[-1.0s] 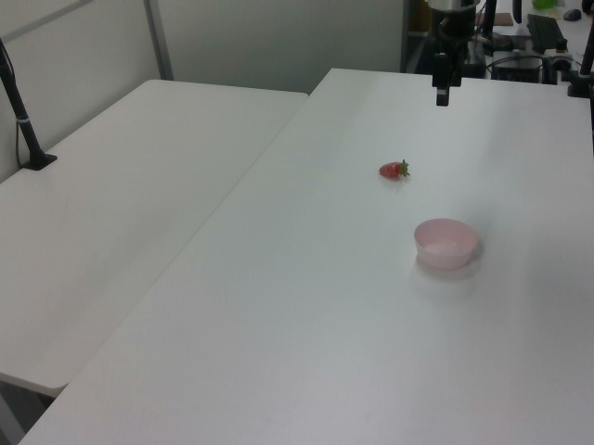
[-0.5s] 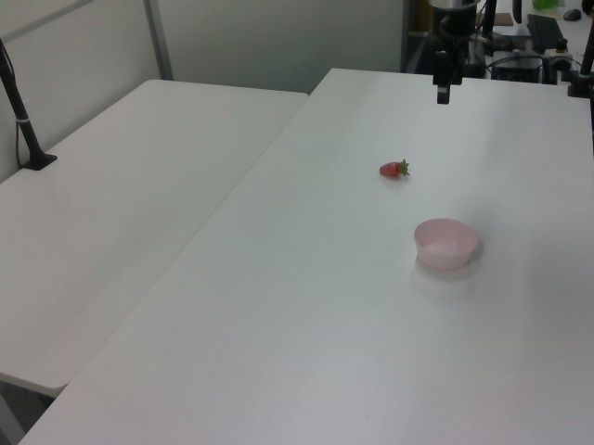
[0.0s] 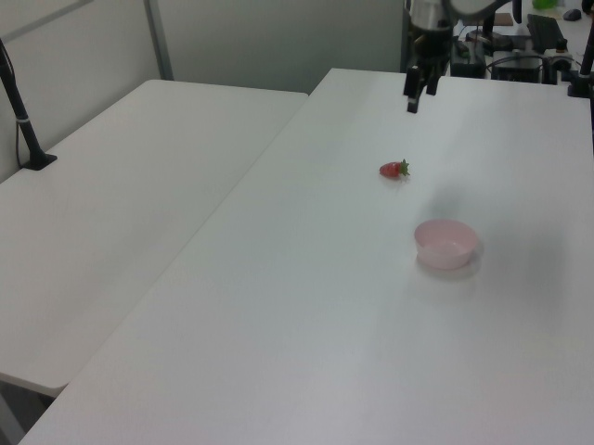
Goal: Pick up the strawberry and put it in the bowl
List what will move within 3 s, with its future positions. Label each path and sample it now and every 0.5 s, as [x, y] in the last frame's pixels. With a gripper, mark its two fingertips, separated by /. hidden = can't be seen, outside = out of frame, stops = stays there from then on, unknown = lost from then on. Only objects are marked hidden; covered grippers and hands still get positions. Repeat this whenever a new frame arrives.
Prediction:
red strawberry: [394, 170] [394, 170] [394, 170] [394, 163] [405, 135] [429, 178] [441, 235]
gripper: [431, 96]/[413, 112] [405, 148]/[387, 166] [402, 165]/[389, 178] [395, 163]/[387, 171] [404, 137]/[397, 144] [429, 190]/[427, 200] [438, 209]/[435, 229]

